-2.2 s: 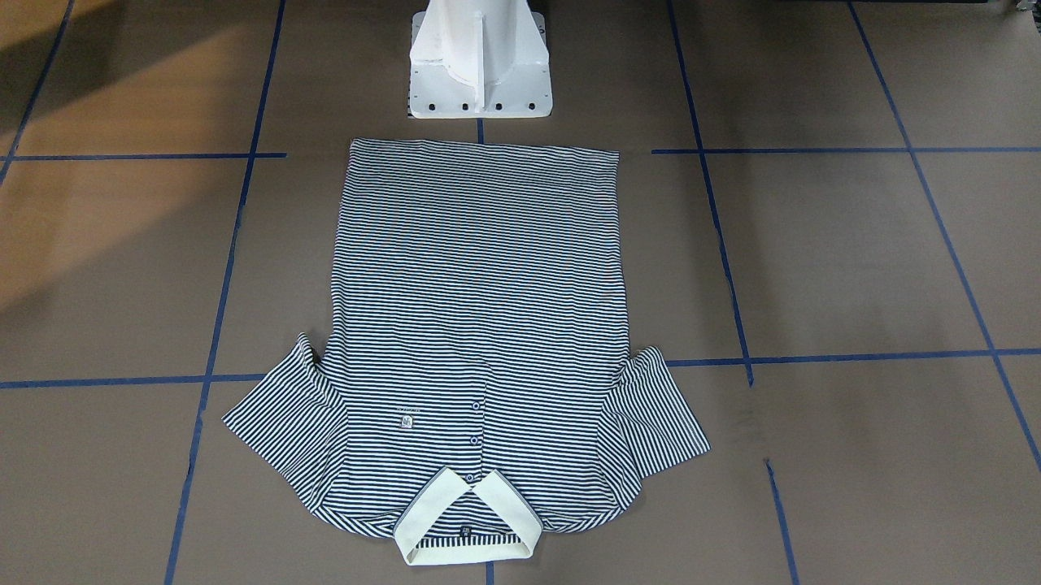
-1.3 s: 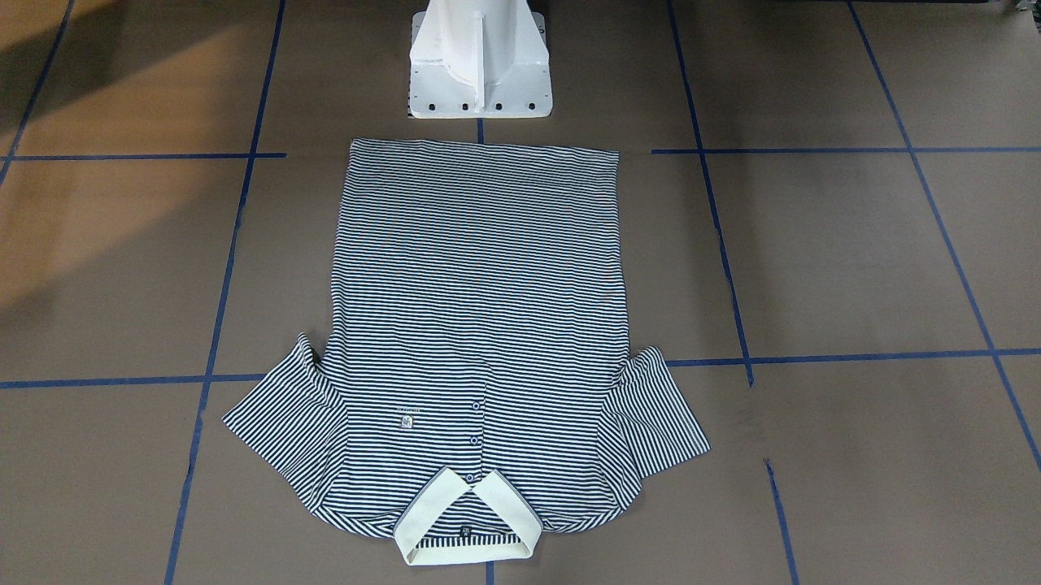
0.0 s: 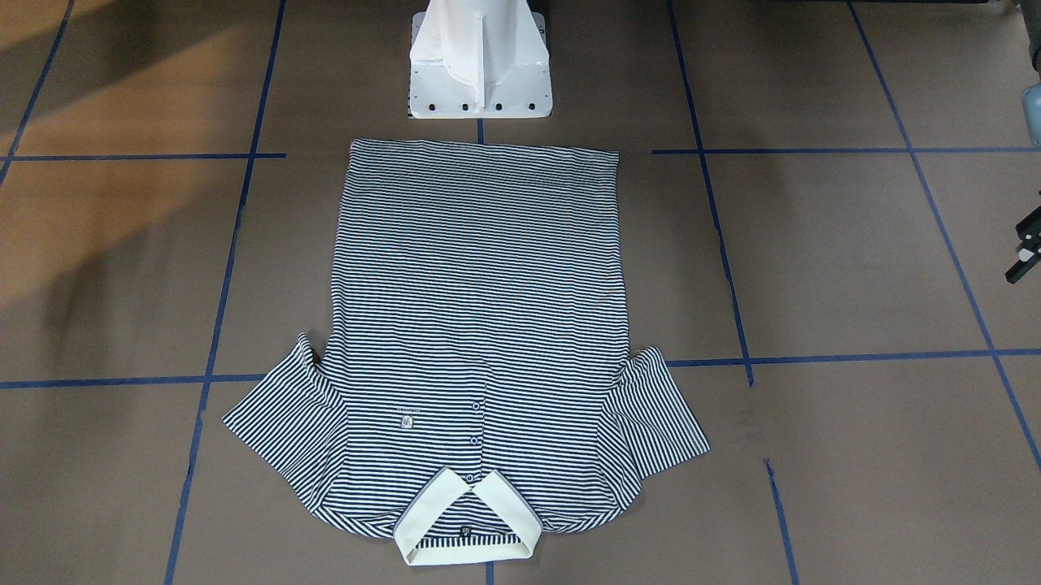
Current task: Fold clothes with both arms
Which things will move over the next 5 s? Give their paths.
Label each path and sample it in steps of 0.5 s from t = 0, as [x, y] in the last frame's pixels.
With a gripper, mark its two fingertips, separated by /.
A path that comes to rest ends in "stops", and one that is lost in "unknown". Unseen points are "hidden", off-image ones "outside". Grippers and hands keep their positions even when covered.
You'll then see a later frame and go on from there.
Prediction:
robot's left gripper: outside/[1014, 282] outside/[995, 284] stops
robot's right gripper: outside [185, 433]/[124, 428] [240, 431]/[195, 425] [250, 426]/[209, 420] [251, 424]/[211, 418] [239, 422]/[236, 421] [269, 426]/[267, 425] [341, 416]/[340, 415] [391, 418]/[390, 417] [407, 421]/[405, 419] [415, 440]/[372, 418]

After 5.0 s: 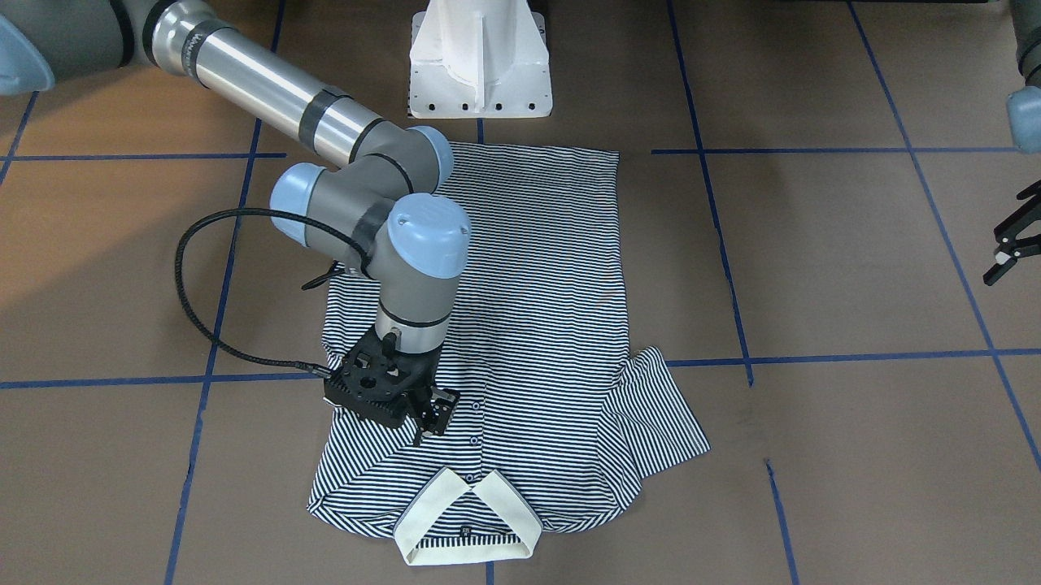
robot's left gripper: outside/[989, 285] outside/[989, 284] outside/[989, 284] outside/[989, 282] outside/[989, 282] outside/[988, 282] outside/[987, 283] outside/[986, 284] [1031, 349]/[957, 305] [898, 389]/[830, 352] [780, 406]/[713, 380]
robot's right gripper: [415, 440]/[369, 418] [389, 431]/[326, 417] [366, 422]/[317, 414] [357, 418]/[317, 411] [357, 412]/[319, 405] [344, 404]/[343, 404] [358, 375]/[357, 375] [392, 361]/[354, 358] [374, 347]/[310, 343] [241, 377]/[166, 385] [135, 388]/[63, 407]

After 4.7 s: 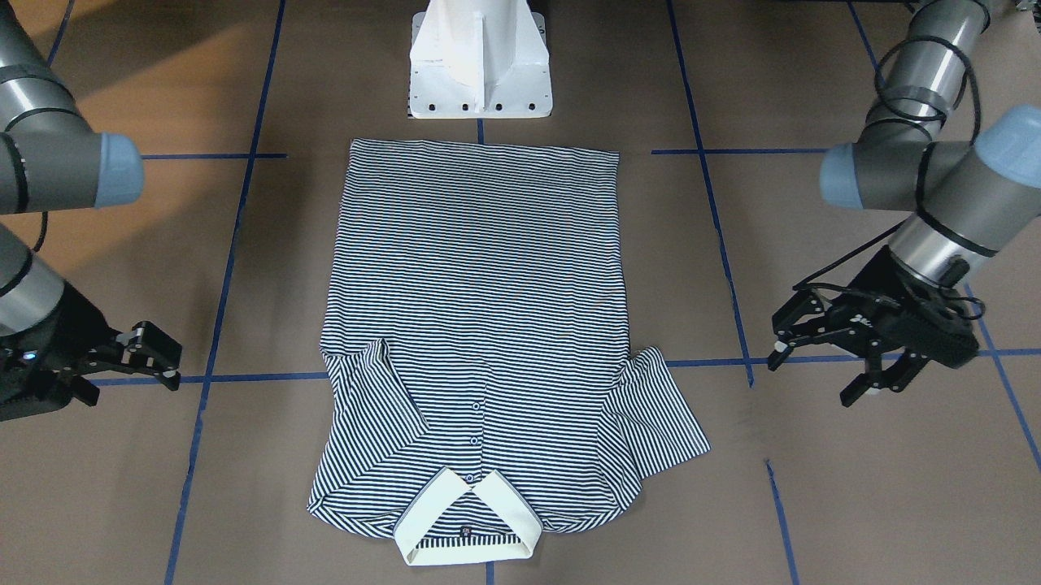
striped polo shirt: [493, 349] [493, 349] [493, 349] [493, 349] [493, 349] [493, 349] [490, 349] [482, 348] [473, 348] stops
robot's left gripper: [840, 401]/[772, 368] [743, 414]/[681, 397] [719, 444]/[680, 441] [723, 455]/[686, 452] [717, 452]/[683, 449] [712, 450]/[682, 447] [696, 449]/[691, 449] [669, 444]/[669, 444] [571, 415]/[570, 415] [529, 420]/[528, 420] [534, 402]/[497, 395]
robot's right gripper: [178, 383]/[102, 398] [126, 388]/[56, 407] [123, 388]/[53, 407] [123, 389]/[53, 407] [123, 388]/[52, 407] [120, 388]/[50, 406] [120, 387]/[50, 405] [120, 387]/[50, 405] [121, 388]/[51, 405] [121, 388]/[52, 405] [131, 386]/[62, 402]

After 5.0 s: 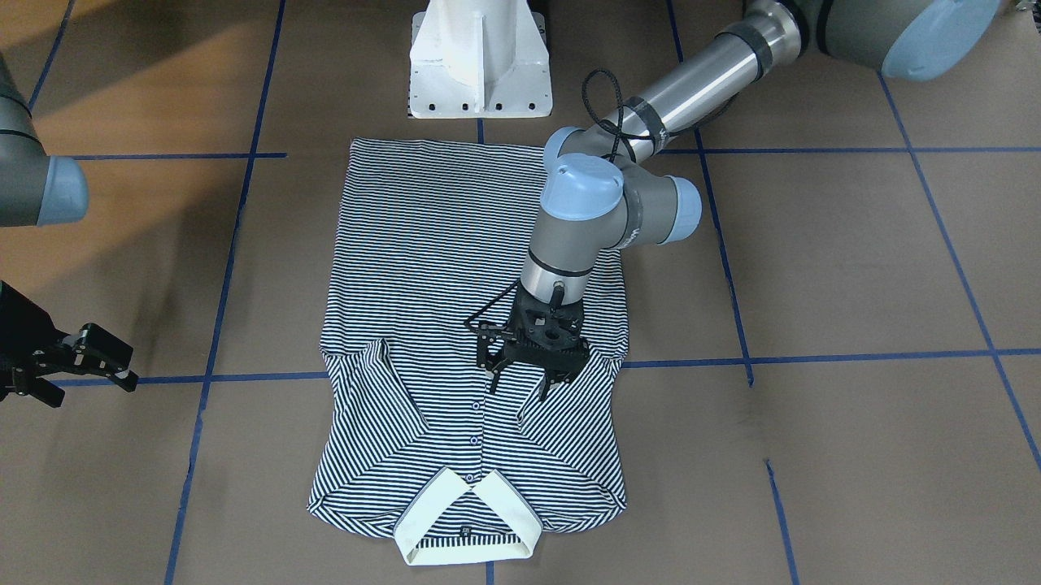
robot's left gripper: [536, 400]/[497, 393] [595, 336]/[535, 316] [608, 253]/[555, 229] [631, 196]/[584, 179] [637, 173]/[608, 167] [632, 166]/[609, 162] [624, 159]/[603, 156] [619, 156]/[599, 152] [618, 156]/[601, 153] [619, 156]/[602, 154] [609, 155]/[609, 155]
robot's right gripper: [133, 386]/[64, 401] [228, 324]/[170, 333] [312, 199]/[263, 205] [327, 163]/[284, 165] stops

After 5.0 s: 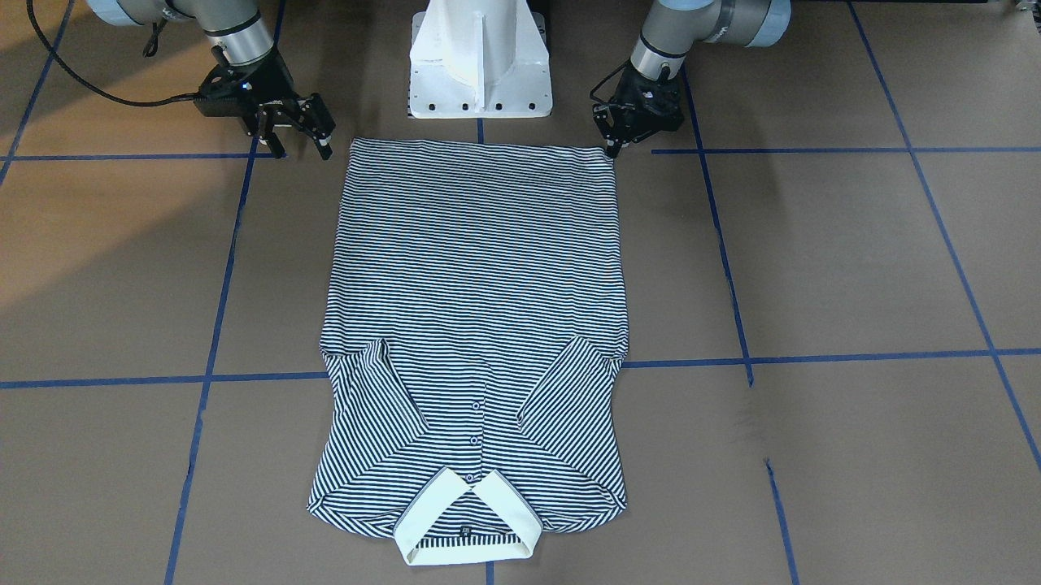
striped polo shirt: [472, 348] [472, 348] [472, 348] [472, 348] [472, 348] [472, 348] [471, 344] [468, 301] [465, 259] [462, 230] [461, 276]
robot's left gripper: [609, 155]/[609, 155] [609, 155]/[608, 155] [608, 141]/[607, 141] [605, 138]/[605, 138] [604, 141]/[604, 141] [603, 143]/[602, 143] [601, 142]/[601, 142] [599, 134]/[599, 134] [606, 35]/[605, 35] [606, 34]/[606, 34] [615, 139]/[614, 139]
robot's right gripper: [328, 158]/[284, 157] [330, 158]/[287, 158] [332, 157]/[290, 156] [344, 158]/[311, 153] [370, 153]/[346, 146] [368, 152]/[345, 146] [362, 150]/[357, 148] [354, 129]/[354, 129] [324, 35]/[323, 34] [315, 19]/[314, 19] [294, 106]/[293, 105]

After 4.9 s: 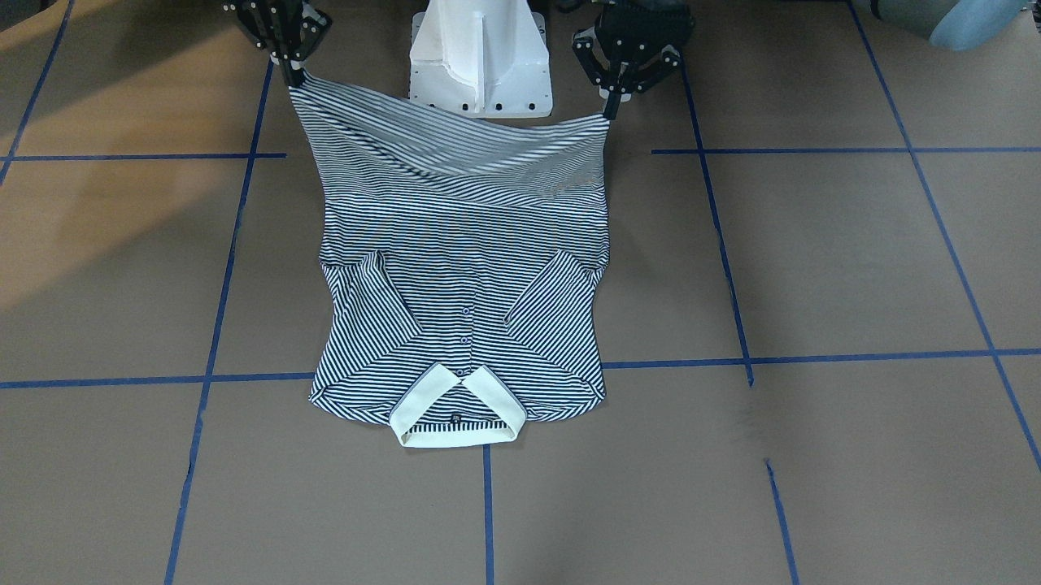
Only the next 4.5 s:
striped polo shirt: [460, 268] [462, 298] [463, 328] stops
robot's left gripper: [609, 114]/[609, 114] [626, 210]/[626, 210] [628, 313]/[628, 313] [635, 378]/[635, 378] [641, 388]/[641, 388] [664, 379]/[625, 369] [656, 329]/[597, 309] [635, 267]/[605, 259] [626, 253]/[599, 246] [614, 246]/[592, 241]
robot's right gripper: [300, 82]/[298, 81] [299, 193]/[298, 192] [305, 313]/[303, 313] [296, 376]/[295, 375] [288, 384]/[286, 383] [307, 389]/[258, 375] [282, 382]/[219, 377] [272, 371]/[212, 370] stops

